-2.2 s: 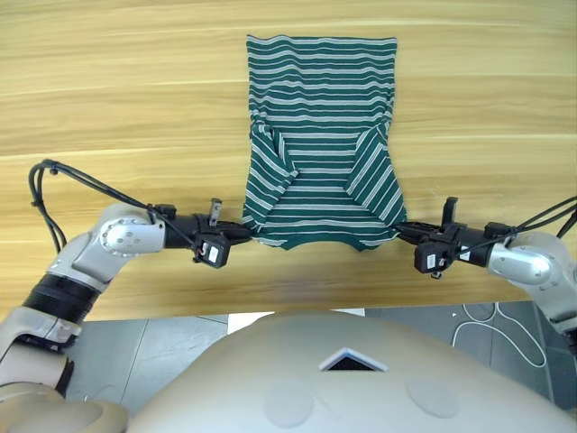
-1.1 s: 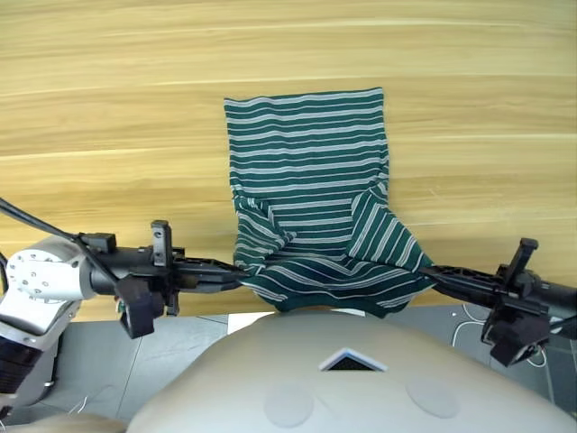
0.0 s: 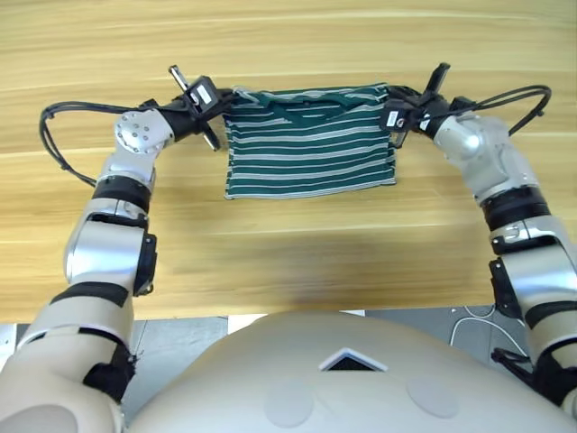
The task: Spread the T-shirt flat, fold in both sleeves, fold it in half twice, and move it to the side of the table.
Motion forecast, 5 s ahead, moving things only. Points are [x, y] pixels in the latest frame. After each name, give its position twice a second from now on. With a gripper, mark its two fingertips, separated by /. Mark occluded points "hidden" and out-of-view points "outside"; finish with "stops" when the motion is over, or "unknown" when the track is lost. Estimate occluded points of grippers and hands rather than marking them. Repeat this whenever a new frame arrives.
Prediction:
green striped T-shirt: [309, 143] [314, 140] [320, 137] [319, 140] [310, 153] [312, 156] [327, 147] [327, 147] [327, 147] [320, 150] [311, 156]
left gripper: [236, 93]/[239, 97] [204, 58]/[225, 64] [171, 22]/[211, 32] [143, 1]/[197, 9] [122, 0]/[181, 4] [146, 6]/[204, 21] [224, 27]/[270, 74] [250, 74]/[279, 122] [276, 122]/[287, 170] [280, 152]/[282, 202] [263, 171]/[266, 226]
right gripper: [384, 92]/[387, 87] [388, 125]/[393, 105] [392, 157]/[399, 123] [365, 167]/[372, 124] [294, 143]/[295, 99] [253, 90]/[272, 57] [266, 24]/[322, 10] [314, 85]/[357, 61] [362, 146]/[391, 113] [393, 184]/[417, 143] [386, 215]/[403, 172]

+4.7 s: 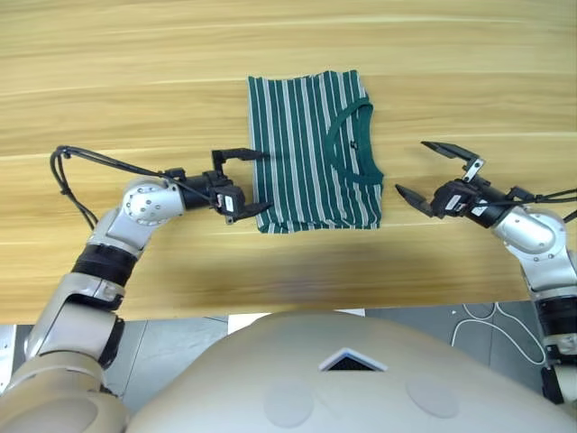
green striped T-shirt: [314, 153] [310, 158] [309, 159] [309, 159] [309, 159] [306, 161] [311, 192] [316, 176] [311, 154] [311, 150] [310, 146]
left gripper: [268, 154]/[272, 204] [259, 182]/[261, 241] [260, 198]/[253, 249] [268, 207]/[261, 240] [263, 220]/[261, 229] [261, 226]/[261, 232] [257, 246]/[257, 253] [253, 176]/[253, 183] [260, 120]/[261, 125] [245, 94]/[259, 118] [231, 69]/[256, 110]
right gripper: [395, 185]/[421, 143] [380, 234]/[392, 192] [371, 238]/[373, 199] [365, 235]/[365, 202] [361, 232]/[360, 225] [366, 235]/[365, 228] [381, 256]/[379, 250] [383, 161]/[383, 156] [375, 137]/[376, 131] [366, 106]/[385, 80] [356, 74]/[394, 29]

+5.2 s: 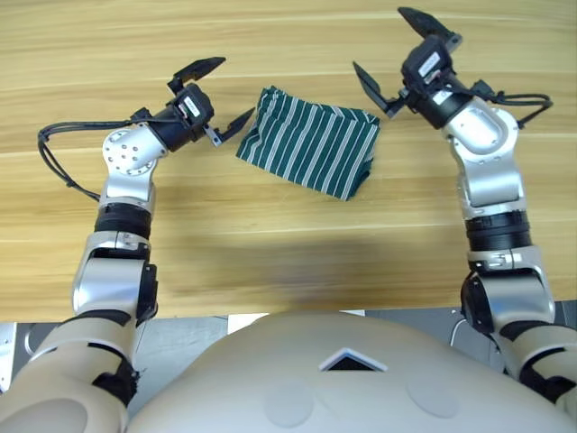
green striped T-shirt: [310, 144] [310, 144] [310, 143] [307, 139] [304, 136] [316, 141] [316, 141] [324, 136] [393, 128] [534, 163] [540, 166]
left gripper: [225, 59]/[255, 107] [238, 82]/[261, 135] [244, 82]/[259, 136] [238, 75]/[255, 131] [231, 72]/[253, 127] [245, 81]/[264, 137] [248, 77]/[266, 134] [220, 60]/[256, 104] [138, 0]/[216, 2] [148, 6]/[222, 15] [154, 37]/[219, 39]
right gripper: [352, 61]/[398, 8] [262, 93]/[290, 27] [275, 99]/[305, 47] [308, 72]/[351, 29] [261, 73]/[298, 21] [276, 96]/[313, 51] [294, 86]/[334, 44] [281, 89]/[314, 31] [362, 106]/[392, 62] [504, 122]/[560, 115] [461, 101]/[518, 95]

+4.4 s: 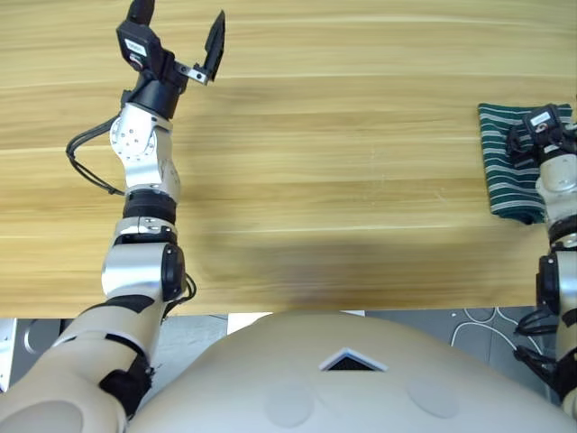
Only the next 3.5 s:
green striped T-shirt: [533, 162] [539, 165] [545, 168] stops
left gripper: [147, 0]/[223, 10] [153, 31]/[220, 34] [159, 61]/[217, 59] [165, 79]/[220, 76] [192, 71]/[244, 82] stops
right gripper: [513, 126]/[568, 119] [470, 105]/[526, 99] [426, 84]/[484, 78] [411, 74]/[470, 77] [419, 79]/[477, 83] stops

